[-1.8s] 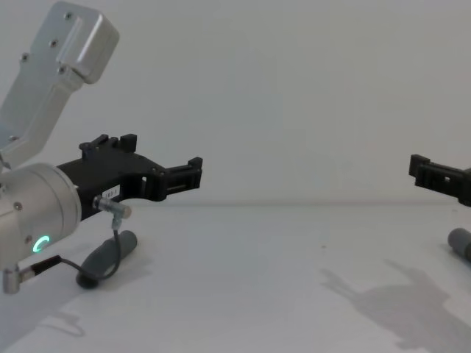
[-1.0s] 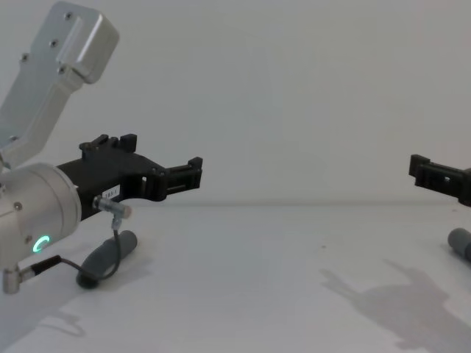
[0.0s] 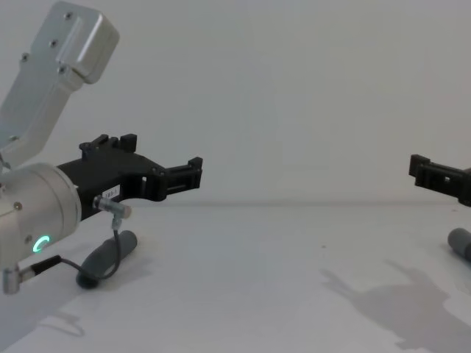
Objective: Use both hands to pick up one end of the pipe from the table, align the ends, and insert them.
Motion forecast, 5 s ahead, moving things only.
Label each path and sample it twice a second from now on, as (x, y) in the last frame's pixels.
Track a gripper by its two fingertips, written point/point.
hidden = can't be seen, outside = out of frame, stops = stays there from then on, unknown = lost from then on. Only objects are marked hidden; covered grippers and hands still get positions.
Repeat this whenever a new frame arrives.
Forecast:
left gripper: (197, 171)/(130, 144) (197, 171)/(130, 144) (197, 171)/(130, 144) (202, 160)/(136, 133) (200, 137)/(135, 109) (177, 121)/(111, 93) (153, 135)/(90, 121) (135, 179)/(74, 166) (122, 209)/(62, 195) (115, 229)/(56, 214) (113, 237)/(54, 221)

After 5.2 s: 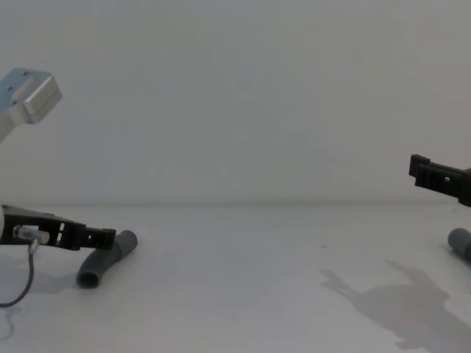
right gripper: (415, 166)/(470, 154) (434, 177)/(470, 165) (450, 190)/(470, 178) (457, 197)/(470, 186) (458, 198)/(470, 187) (458, 199)/(470, 188) (459, 197)/(470, 186) (461, 190)/(470, 181) (459, 191)/(470, 183) (460, 202)/(470, 194) (456, 216)/(470, 207)

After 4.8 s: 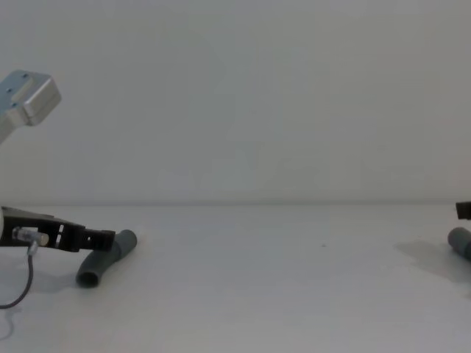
left gripper: (112, 240)/(53, 224) (112, 240)/(53, 224) (112, 240)/(53, 224) (112, 240)/(53, 224) (112, 240)/(53, 224) (112, 240)/(53, 224) (112, 240)/(53, 224) (112, 240)/(53, 224) (115, 239)/(56, 224) (126, 236)/(69, 224) (134, 240)/(78, 228)
right gripper: (460, 210)/(470, 202) (450, 224)/(470, 215) (445, 240)/(470, 230) (447, 251)/(470, 241) (452, 257)/(470, 246) (453, 262)/(470, 250) (458, 263)/(470, 252) (464, 260)/(470, 249) stops

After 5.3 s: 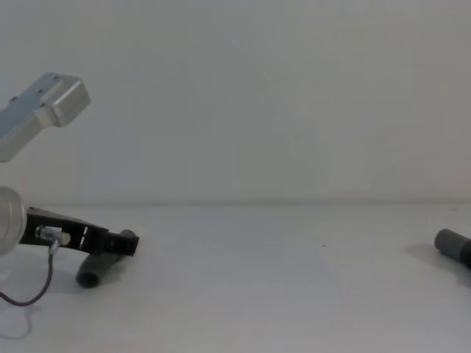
gray pipe with white connector: (109, 255) (109, 255) (106, 257) (105, 259) (105, 260) (105, 260) (104, 260) (104, 260) (104, 260) stops
left gripper: (135, 246)/(80, 232) (141, 254)/(88, 242) (134, 265)/(83, 252) (130, 269)/(79, 255) (126, 269)/(78, 255) (123, 270)/(80, 256) (120, 270)/(82, 257) (117, 269)/(85, 258) (114, 269)/(88, 260) (110, 268)/(91, 261) (108, 268)/(93, 261)

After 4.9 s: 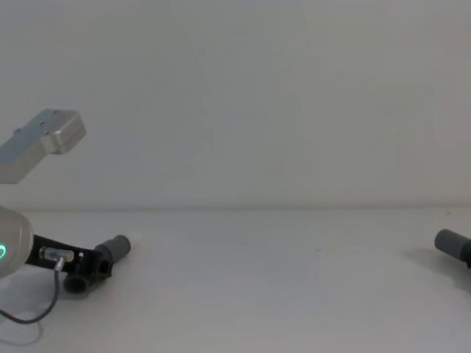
gray pipe with white connector: (100, 260) (100, 260) (100, 260) (103, 258) (126, 204) (162, 114) (196, 37) (224, 3) (244, 9) (253, 42) (247, 65)
gray corrugated pipe: (462, 249) (462, 249) (462, 249) (462, 249) (462, 246) (458, 234) (445, 200) (427, 151) (421, 116) (423, 114) (432, 118)
left gripper: (108, 268)/(93, 261) (107, 268)/(93, 261) (107, 268)/(93, 261) (109, 266)/(96, 259) (133, 210)/(119, 203) (168, 119)/(154, 113) (201, 43)/(188, 38) (228, 7)/(215, 3) (246, 14)/(235, 9) (247, 53)/(239, 45) (238, 77)/(232, 68)
right gripper: (466, 258)/(470, 247) (466, 258)/(470, 247) (466, 258)/(470, 247) (466, 258)/(470, 247) (465, 255)/(470, 244) (457, 242)/(467, 230) (438, 208)/(448, 195) (418, 160)/(426, 144) (411, 127)/(417, 108) (413, 125)/(416, 104) (427, 129)/(427, 108)

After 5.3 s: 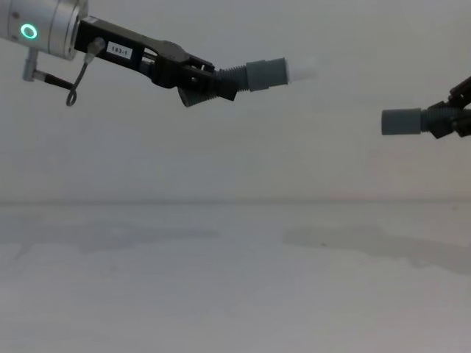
gray corrugated pipe: (437, 121) (433, 103) (425, 88) (409, 76) (398, 71) (390, 63) (385, 58) (384, 58) (386, 60) (389, 63) (393, 66)
right gripper: (435, 132)/(434, 110) (427, 114)/(425, 92) (414, 99)/(410, 76) (393, 88)/(388, 64) (382, 82)/(375, 59) (374, 74)/(367, 51) (370, 70)/(363, 47) (369, 71)/(361, 47) (370, 74)/(363, 49) (374, 76)/(366, 52) (378, 79)/(369, 55)

